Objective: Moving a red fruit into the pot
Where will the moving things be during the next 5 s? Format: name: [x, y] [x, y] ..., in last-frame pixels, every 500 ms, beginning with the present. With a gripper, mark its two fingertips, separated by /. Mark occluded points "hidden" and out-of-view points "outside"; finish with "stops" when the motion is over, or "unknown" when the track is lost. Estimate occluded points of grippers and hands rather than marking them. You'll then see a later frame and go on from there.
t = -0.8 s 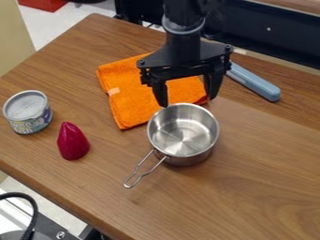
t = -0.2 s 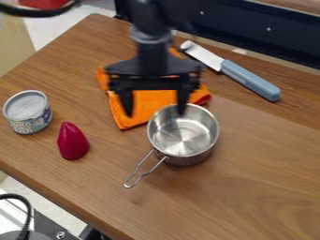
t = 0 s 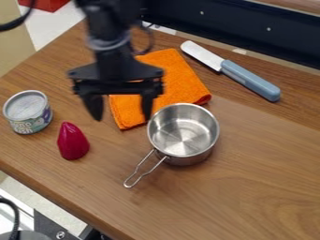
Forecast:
red cone-shaped toy fruit: [73, 142] [73, 142] [73, 142] [73, 142] [73, 142] [75, 133] [85, 120] [119, 106] [154, 112] [183, 126] [193, 141]
black robot gripper: [98, 120]/[146, 120] [63, 130]/[106, 134] [41, 136]/[80, 143] [45, 144]/[84, 149] [51, 148]/[90, 151] [58, 140]/[92, 142] [67, 128]/[102, 127] [101, 115]/[138, 112] [136, 122]/[173, 119] [161, 131]/[200, 129] [162, 132]/[206, 128]

